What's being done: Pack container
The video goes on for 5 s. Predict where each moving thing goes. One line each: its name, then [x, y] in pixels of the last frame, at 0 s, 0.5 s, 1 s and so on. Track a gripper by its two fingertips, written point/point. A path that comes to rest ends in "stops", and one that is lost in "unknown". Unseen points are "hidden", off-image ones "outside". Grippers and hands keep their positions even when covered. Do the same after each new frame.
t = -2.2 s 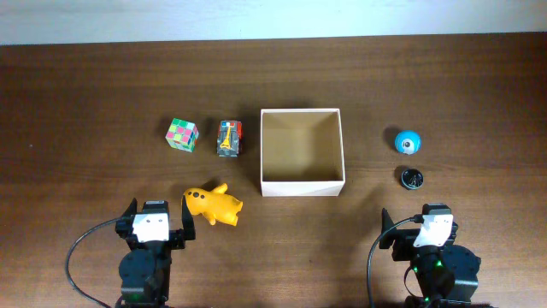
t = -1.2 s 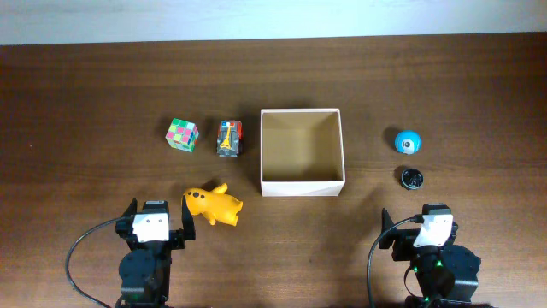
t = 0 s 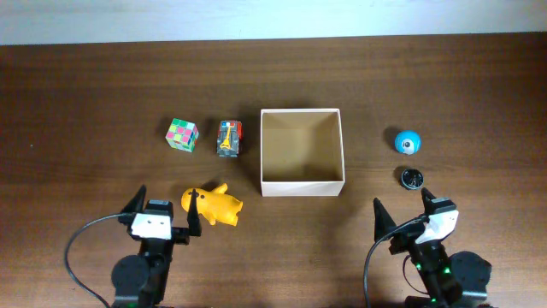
red and grey toy truck: [229, 139] [229, 139] [229, 139] [229, 139] [229, 139] [228, 139] [226, 129] [254, 101] [306, 117] [323, 137] [323, 146]
robot's left gripper: [144, 186]/[192, 190] [136, 139]/[187, 146] [153, 102]/[200, 113] [177, 100]/[217, 106] [210, 129]/[243, 131] [216, 144]/[242, 145] [215, 135]/[238, 135] [242, 92]/[268, 93] [312, 121]/[338, 124] [310, 132]/[335, 134] [314, 139]/[338, 141]
robot's right gripper: [377, 199]/[418, 190] [385, 155]/[426, 155] [381, 134]/[418, 142] [385, 136]/[423, 145] [385, 140]/[423, 148] stops

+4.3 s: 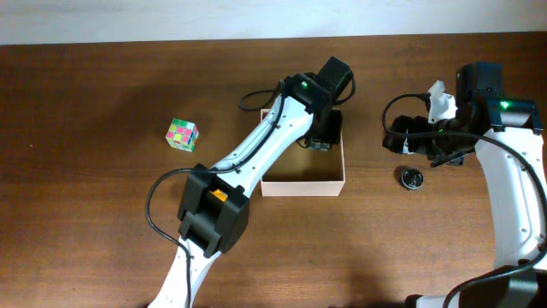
red and grey toy truck: [322, 133] [323, 142] [324, 151] stops
multicoloured puzzle cube: [182, 135] [182, 135] [182, 135] [182, 135] [182, 135] [182, 135] [182, 136] [183, 137] [209, 134] [252, 127] [296, 121]
robot's left gripper: [309, 133]/[334, 135] [315, 134]/[340, 136] [307, 139]/[345, 141] [303, 123]/[345, 128] [237, 80]/[281, 89] [159, 116]/[200, 114] [167, 131]/[203, 135] [176, 134]/[199, 138] [182, 132]/[203, 135] [259, 93]/[282, 100] [289, 117]/[312, 120]

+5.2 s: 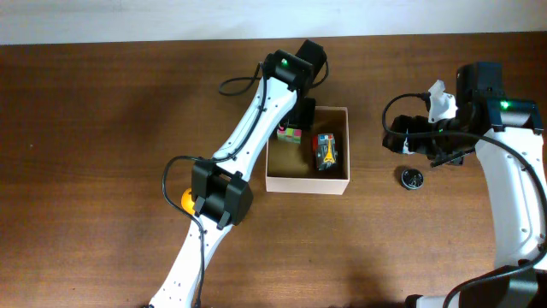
red and grey toy truck: [324, 151] [321, 151] [318, 150] [316, 150] [316, 150] [316, 150] [315, 149] [312, 149] [311, 148] [311, 147] [315, 144]
multicoloured puzzle cube: [291, 128] [289, 129] [287, 130] [284, 131] [280, 131] [276, 131] hidden hidden hidden hidden hidden
robot's left gripper: [283, 124]/[305, 127] [277, 122]/[300, 125] [269, 119]/[307, 124] [290, 104]/[294, 105] [317, 158]/[317, 158] [324, 154]/[324, 154] [309, 157]/[317, 161] [292, 138]/[292, 138] [297, 137]/[297, 137] [294, 139]/[294, 139] [311, 135]/[311, 136]

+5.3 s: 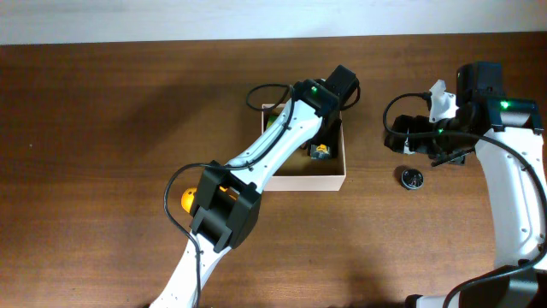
multicoloured puzzle cube: [279, 130] [279, 130] hidden hidden [279, 133] hidden hidden hidden hidden [262, 136] [262, 136]
open white cardboard box: [303, 147] [303, 147] [304, 147] [304, 147] [304, 147] [304, 147] [304, 147] [304, 147] [300, 148] [295, 149] [292, 150]
robot's left gripper: [315, 135]/[316, 136] [314, 144]/[314, 144] [310, 140]/[312, 141] [299, 124]/[302, 125] [288, 122]/[290, 123] [297, 124]/[299, 125] [300, 127]/[302, 128] [293, 128]/[295, 129] [285, 126]/[288, 126] [277, 126]/[290, 130] [252, 99]/[293, 108]

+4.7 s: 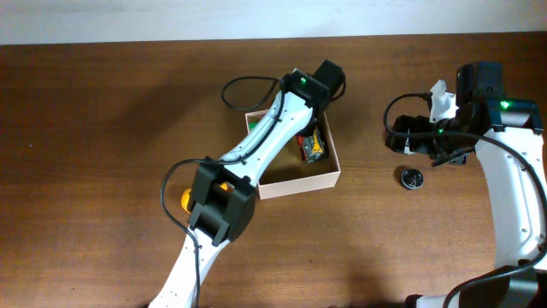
robot's left gripper: [273, 119]/[295, 124] [206, 90]/[252, 95] [97, 101]/[156, 84] [157, 162]/[205, 158] [216, 208]/[253, 216] [209, 219]/[246, 224] [228, 210]/[234, 211] [221, 212]/[239, 215] [218, 196]/[248, 199] [212, 207]/[250, 211] [218, 208]/[238, 210]
robot's right gripper: [388, 142]/[427, 151] [388, 142]/[427, 151] [374, 143]/[413, 148] stops

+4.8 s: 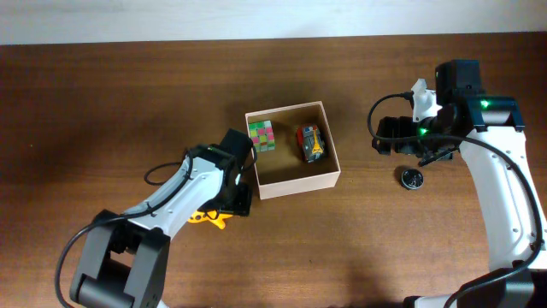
yellow toy animal: [214, 210] [217, 195] [221, 181] [255, 145] [282, 155] [287, 166] stops
robot's left gripper: [216, 209]/[242, 212] [225, 206]/[232, 207] [226, 181]/[230, 181] [261, 127]/[264, 127] [298, 154]/[301, 155] [290, 160]/[300, 161] [283, 156]/[306, 160] [257, 118]/[296, 125] [141, 107]/[190, 97] [115, 117]/[164, 103] [116, 116]/[164, 102]
robot's right gripper: [374, 144]/[414, 148] [374, 144]/[414, 148] [374, 144]/[414, 148] [374, 143]/[414, 147] [374, 143]/[414, 147] [374, 143]/[414, 147] [374, 143]/[414, 147] [375, 133]/[415, 136] [377, 131]/[417, 135] [396, 136]/[433, 146] [397, 141]/[419, 147]

